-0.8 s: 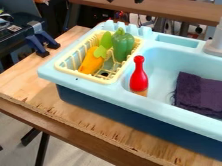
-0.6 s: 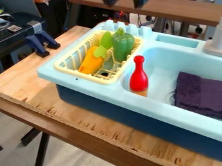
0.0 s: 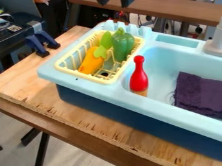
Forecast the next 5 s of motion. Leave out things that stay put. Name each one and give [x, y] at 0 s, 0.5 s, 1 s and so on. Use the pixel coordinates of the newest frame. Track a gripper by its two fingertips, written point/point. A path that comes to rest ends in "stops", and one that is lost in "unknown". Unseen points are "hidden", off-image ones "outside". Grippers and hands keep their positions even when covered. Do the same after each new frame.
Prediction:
green bell pepper: [123, 45] [123, 45] [123, 45] [123, 45] [123, 45] [123, 45] [134, 49] [148, 54] [161, 58] [155, 66] [154, 71]
black robot gripper: [103, 5]/[124, 7] [104, 13]/[126, 16] [107, 21]/[128, 24] [109, 27]/[130, 31] [112, 33]/[127, 36] [117, 34]/[123, 36] [129, 38]/[133, 39] [142, 42]/[147, 43] [156, 47]/[160, 48] [150, 56]/[154, 57] [146, 58]/[159, 62]

